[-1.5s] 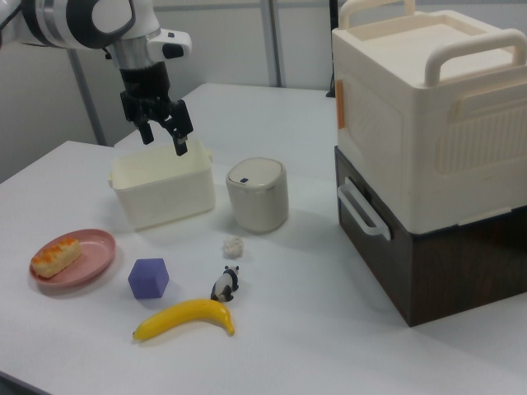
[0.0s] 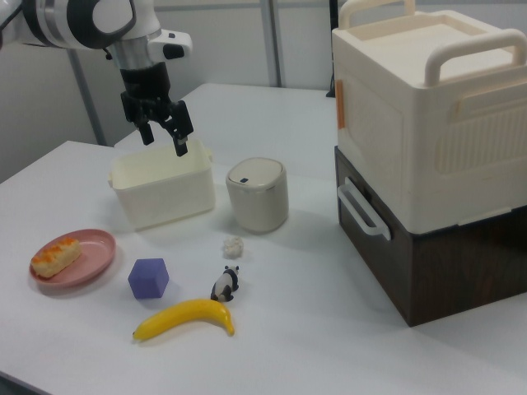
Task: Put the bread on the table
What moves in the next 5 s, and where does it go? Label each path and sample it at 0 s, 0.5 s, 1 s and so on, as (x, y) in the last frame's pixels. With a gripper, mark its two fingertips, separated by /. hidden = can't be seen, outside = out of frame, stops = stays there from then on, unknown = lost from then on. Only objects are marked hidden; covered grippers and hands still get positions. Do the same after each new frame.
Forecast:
bread with orange topping: (56, 257) (56, 257) (56, 257) (56, 257) (56, 257) (56, 257) (56, 257) (58, 258) (84, 248) (121, 232) (158, 216)
gripper: (182, 154)/(152, 145) (133, 145)/(100, 140) (59, 151)/(21, 149) (36, 175)/outside (38, 212)/(5, 206) (56, 240)/(27, 233) (67, 257)/(42, 251) (70, 261)/(53, 256) (64, 252)/(54, 249) (87, 223)/(77, 221) (167, 216)/(152, 213)

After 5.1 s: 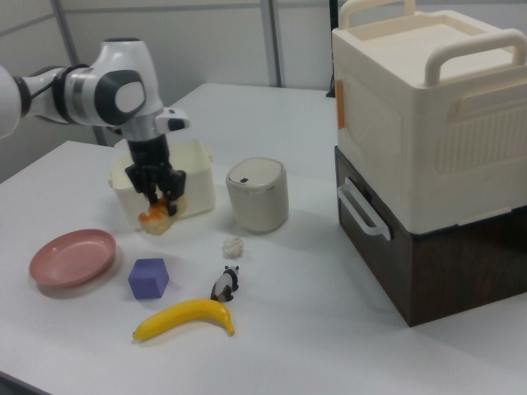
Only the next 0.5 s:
bread with orange topping: (163, 214) (193, 238)
gripper: (173, 214)/(159, 212) (192, 207)/(161, 201)

